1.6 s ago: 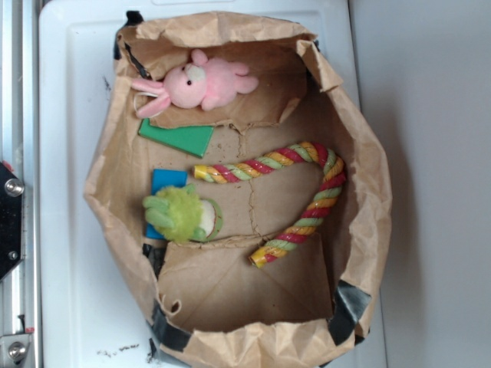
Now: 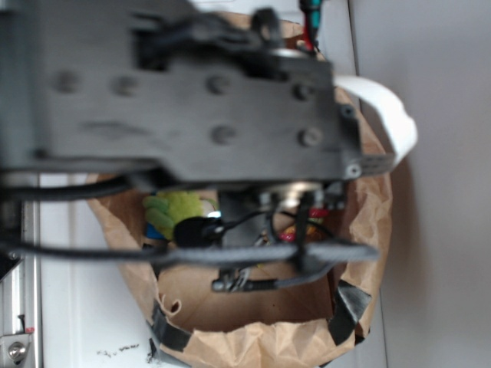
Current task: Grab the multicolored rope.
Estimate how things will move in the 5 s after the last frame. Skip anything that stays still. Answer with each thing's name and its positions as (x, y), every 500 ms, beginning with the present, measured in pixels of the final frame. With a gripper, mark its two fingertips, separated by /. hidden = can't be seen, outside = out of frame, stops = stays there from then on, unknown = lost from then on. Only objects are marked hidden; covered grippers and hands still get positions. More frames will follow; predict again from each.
black robot gripper: (247, 219)/(247, 134) (279, 205)/(279, 125) (300, 200)/(300, 125) (302, 199)/(302, 127) (298, 199)/(298, 127) (300, 198)/(300, 127) (300, 197)/(300, 128) (300, 196)/(300, 129) (300, 190)/(300, 130) (297, 181)/(299, 145) (288, 176)/(290, 153)

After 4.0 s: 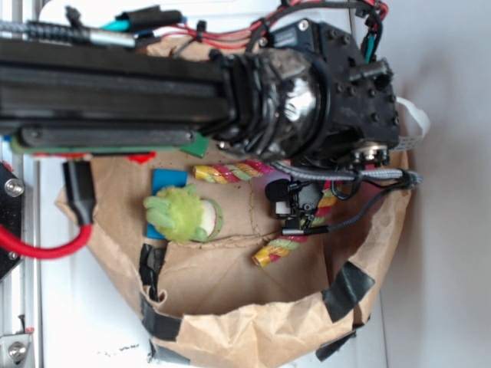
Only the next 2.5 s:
multicolored twisted rope: (288, 192) (289, 190) (283, 190) (267, 192) (250, 193) (234, 195)
black robot gripper: (300, 190)/(300, 130) (297, 181)/(299, 145) (288, 176)/(290, 153) (270, 179)/(270, 154) (250, 185)/(249, 156) (233, 190)/(232, 157)

